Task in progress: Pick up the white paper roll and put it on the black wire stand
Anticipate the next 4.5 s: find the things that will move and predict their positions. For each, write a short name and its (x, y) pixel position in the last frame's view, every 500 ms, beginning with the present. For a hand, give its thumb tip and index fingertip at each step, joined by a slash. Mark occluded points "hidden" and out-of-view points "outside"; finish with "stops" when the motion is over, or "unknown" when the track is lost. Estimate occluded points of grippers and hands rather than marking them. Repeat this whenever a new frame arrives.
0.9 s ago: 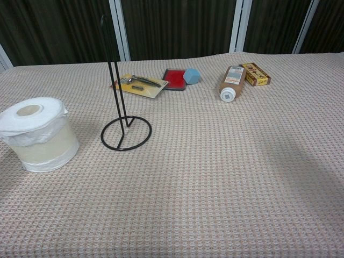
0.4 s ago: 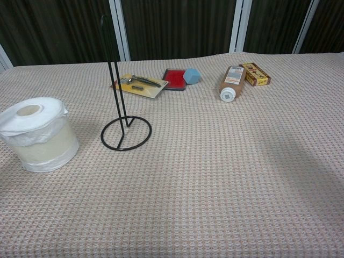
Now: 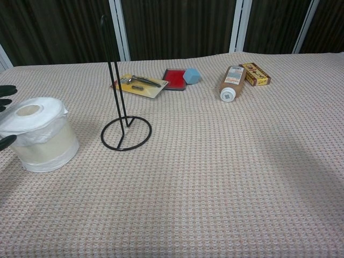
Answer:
white paper roll: (40, 134) (41, 133) (38, 124) (16, 49) (23, 7) (70, 2) (97, 8) (111, 16) (107, 24) (117, 113)
black five-fingered robot hand: (16, 137)/(16, 90) (30, 134)/(28, 96) (28, 120)/(28, 90) outside outside outside outside outside (86, 0)/(99, 0) outside

